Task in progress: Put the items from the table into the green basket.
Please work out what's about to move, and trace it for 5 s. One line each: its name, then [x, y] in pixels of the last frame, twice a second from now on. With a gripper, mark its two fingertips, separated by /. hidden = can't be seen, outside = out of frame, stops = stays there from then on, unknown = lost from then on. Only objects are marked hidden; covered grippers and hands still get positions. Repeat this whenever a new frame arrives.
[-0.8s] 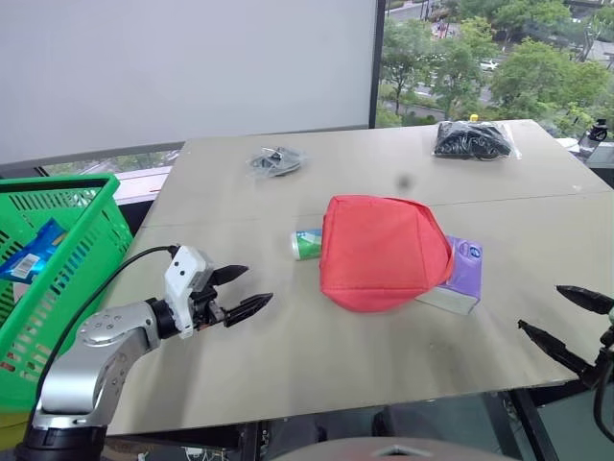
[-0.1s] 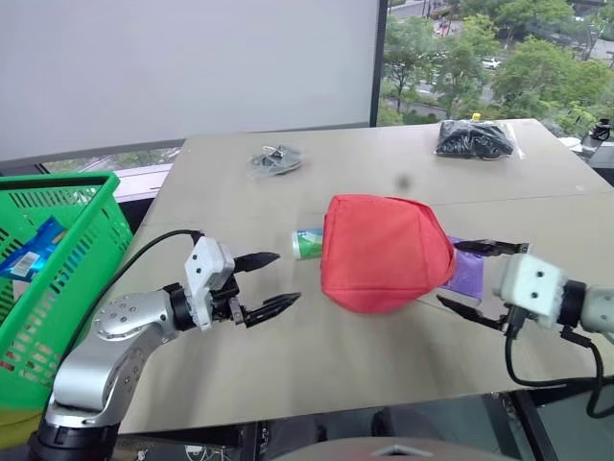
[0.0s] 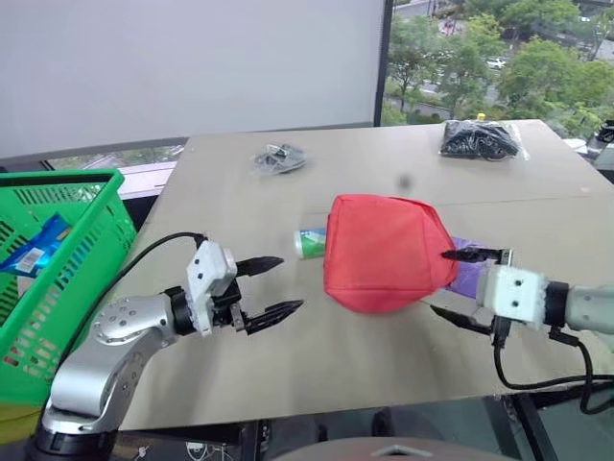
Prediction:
red fabric pouch: [386, 253] [390, 253] [390, 253] [340, 187] [272, 172] [228, 208] [228, 210] [199, 214] [201, 211] [247, 199] [262, 194]
green cylindrical can: [333, 240] [337, 239] [329, 240] [327, 240] [333, 239] [340, 238] [341, 238] [330, 239] [227, 166] [79, 161] [88, 245]
purple tissue pack: [454, 273] [459, 275] [455, 272] [454, 270] [461, 272] [469, 276] [469, 274] [457, 270] [460, 269] [493, 290] [505, 301]
left gripper: [284, 260]/[304, 302] [315, 266]/[338, 286] [343, 275]/[357, 279] [319, 231]/[324, 226] [271, 205]/[276, 200] [243, 211]/[253, 215] [300, 205]/[318, 234] [315, 220]/[327, 245] [230, 170]/[242, 175] [88, 166]/[102, 167] [15, 205]/[38, 168]
right gripper: [440, 255]/[430, 305] [449, 255]/[435, 312] [457, 262]/[438, 320] [455, 249]/[432, 306] [444, 233]/[421, 286] [437, 227]/[415, 279] [449, 233]/[425, 284] [454, 243]/[430, 295] [424, 222]/[401, 273] [381, 204]/[367, 260] [372, 208]/[363, 265]

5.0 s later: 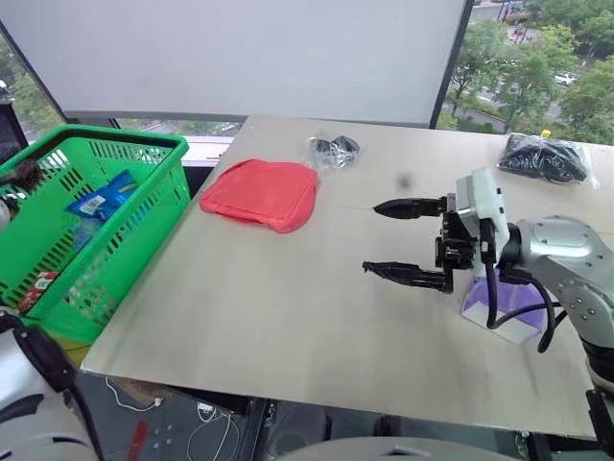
red fabric pouch: [262, 194] [235, 204] [201, 219] [168, 235] [139, 248] [132, 253] [124, 258] [126, 255] [183, 223] [234, 200] [245, 197]
green cylindrical can: [88, 245] [40, 272] hidden hidden hidden hidden hidden hidden [19, 283] [42, 268] [59, 256]
purple tissue pack: [505, 301] [479, 279] [457, 269] [435, 259] [417, 250] [416, 249] [415, 248] [385, 209] [238, 124] [67, 91] [24, 176]
left gripper: [15, 205]/[38, 168] [331, 206]/[343, 211] [363, 215]/[375, 224] [394, 225]/[406, 237] [421, 232]/[432, 247] [418, 236]/[426, 248] [415, 239]/[421, 249] [382, 209]/[387, 211] [234, 133]/[242, 131] [60, 106]/[67, 105] [3, 154]/[18, 141]
right gripper: [372, 208]/[363, 265] [465, 251]/[443, 298] [487, 263]/[460, 311] [509, 275]/[478, 324] [527, 284]/[490, 334] [524, 284]/[487, 334] [521, 283]/[483, 333] [499, 251]/[461, 301] [432, 204]/[405, 255] [378, 177]/[361, 231] [357, 169]/[343, 228]

